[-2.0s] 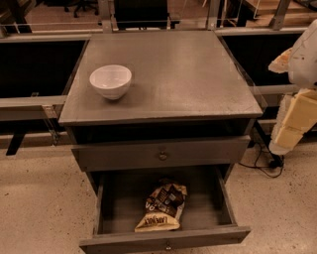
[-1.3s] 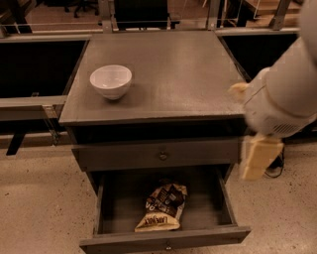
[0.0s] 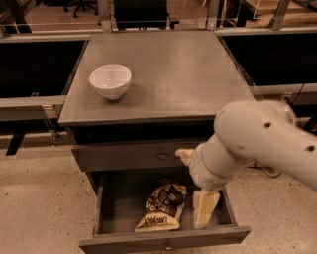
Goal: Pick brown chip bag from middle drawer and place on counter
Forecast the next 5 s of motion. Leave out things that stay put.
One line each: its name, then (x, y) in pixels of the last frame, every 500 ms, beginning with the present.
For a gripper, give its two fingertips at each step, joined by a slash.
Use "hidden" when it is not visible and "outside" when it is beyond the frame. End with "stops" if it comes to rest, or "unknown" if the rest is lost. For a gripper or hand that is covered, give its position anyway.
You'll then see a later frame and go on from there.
robot gripper: (176, 153)/(198, 227) (167, 173)/(191, 242) (158, 183)/(185, 248) (148, 187)/(179, 247) (136, 189)/(169, 246) (136, 191)/(171, 243) (135, 192)/(179, 231) (133, 193)/(181, 224) (132, 193)/(180, 223) (131, 203)/(179, 222) (130, 213)/(178, 220)

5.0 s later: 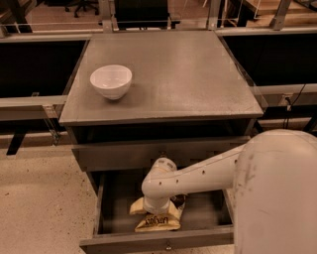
brown chip bag: (163, 208) (162, 209) (162, 209) (163, 206) (167, 198) (171, 191) (171, 175) (165, 149) (168, 130) (175, 115) (181, 101)
robot gripper: (130, 213)/(178, 220) (138, 219)/(172, 221) (143, 220)/(168, 220) (147, 213)/(167, 216) (152, 199)/(170, 206) (156, 185)/(173, 196) (155, 165)/(176, 181) (146, 136)/(168, 155) (148, 115)/(170, 137) (154, 99)/(175, 123) (160, 82)/(180, 108)

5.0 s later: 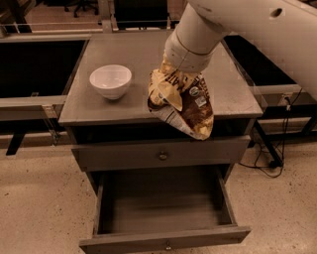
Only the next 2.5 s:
brown chip bag: (181, 101) (182, 69) (182, 38) (185, 51) (185, 65) (185, 76)
robot gripper: (160, 82)/(180, 108) (160, 56)/(182, 79) (161, 30)/(183, 51) (166, 42)/(187, 61) (159, 41)/(195, 61) (157, 25)/(215, 56)

